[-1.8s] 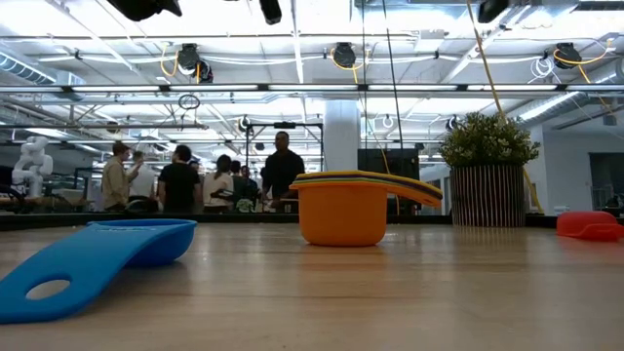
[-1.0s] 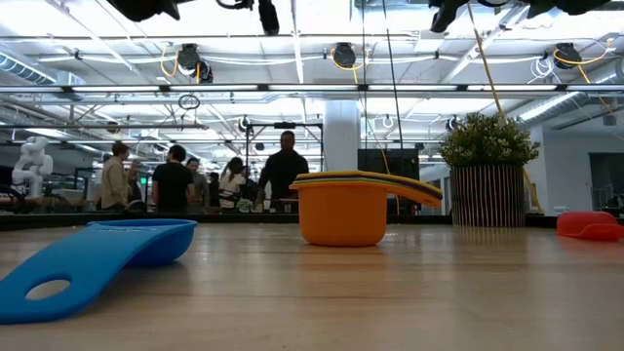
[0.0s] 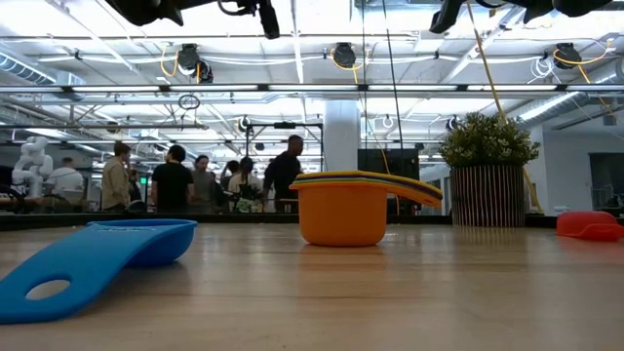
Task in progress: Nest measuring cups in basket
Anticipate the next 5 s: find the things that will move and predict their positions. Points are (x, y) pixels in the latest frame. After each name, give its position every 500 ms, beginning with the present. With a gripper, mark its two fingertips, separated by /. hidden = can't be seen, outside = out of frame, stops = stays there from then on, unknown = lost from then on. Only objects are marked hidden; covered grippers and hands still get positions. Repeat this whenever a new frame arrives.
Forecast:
teal measuring cup: hidden hidden hidden (368, 17) (365, 44) (351, 65) (332, 82) (320, 98) (333, 117) (344, 139) (348, 145)
robot's right gripper: outside outside outside outside outside (380, 17)/(380, 17) (359, 28)/(359, 28) (360, 42)/(360, 42) (376, 67)/(376, 67) (382, 90)/(382, 90) (384, 96)/(384, 96)

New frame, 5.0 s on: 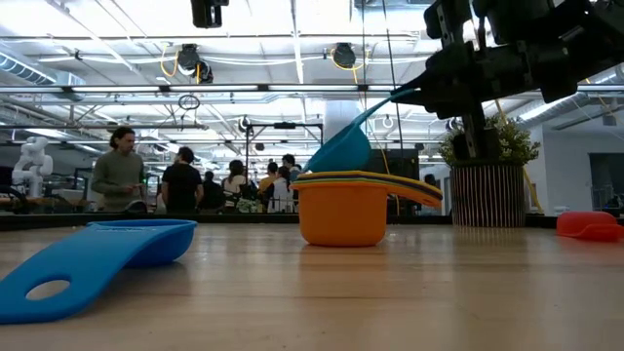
teal measuring cup: (348, 145) (351, 154) (353, 163) (354, 173) (355, 182) stops
robot's left gripper: outside outside outside outside outside (265, 12)/outside (263, 31)/outside (264, 31)/outside (255, 46)/(266, 1) stops
robot's right gripper: (384, 96)/(384, 96) (388, 106)/(390, 112) (396, 121)/(404, 141) (402, 133)/(415, 159) (407, 155)/(421, 179) (409, 154)/(423, 178) (444, 115)/(459, 137) (506, 116)/(523, 132) (546, 141)/(557, 153) (585, 175)/(585, 181) (604, 155)/(613, 170)

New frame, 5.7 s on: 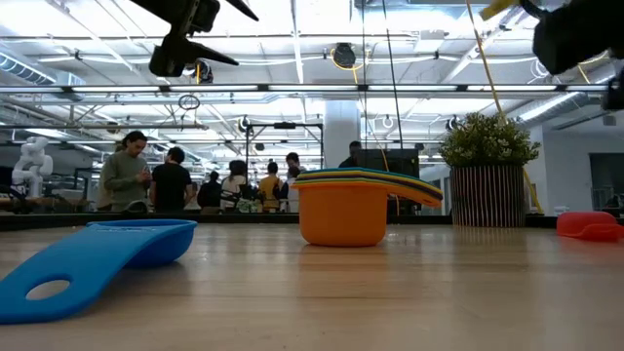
red measuring cup: (590, 226) (590, 226) (590, 226) (590, 226) (588, 223) (583, 217) (577, 210) (563, 173) (546, 128) (514, 86) (450, 49)
robot's left gripper: (239, 64)/(257, 22) (235, 55)/(252, 9) (232, 52)/(251, 4) (234, 51)/(252, 3) (234, 52)/(252, 4) (234, 54)/(252, 7) (235, 54)/(253, 8) (239, 56)/(256, 12) (239, 60)/(257, 20) (237, 65)/(257, 28) (236, 66)/(256, 32)
robot's right gripper: outside outside (594, 209)/(578, 197) (599, 233)/(580, 214) (597, 237)/(582, 223) (593, 228)/(592, 228) (586, 192)/(586, 192) (534, 121)/(534, 121) (550, 67)/(550, 67) (524, 30)/(524, 30) outside

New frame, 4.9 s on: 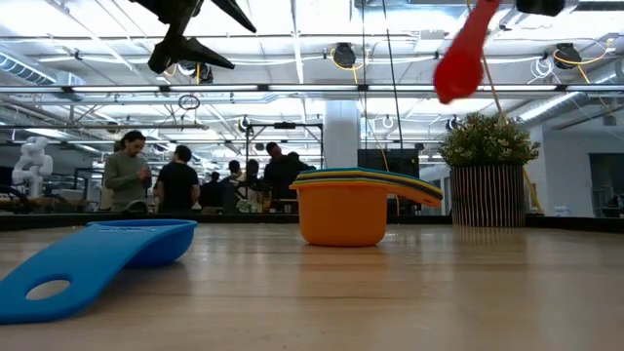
red measuring cup: (464, 58) (395, 17) hidden hidden hidden hidden hidden hidden hidden hidden hidden
robot's left gripper: (236, 66)/(256, 32) (237, 64)/(256, 27) (248, 46)/(264, 2) (262, 13)/outside outside outside outside outside outside outside outside

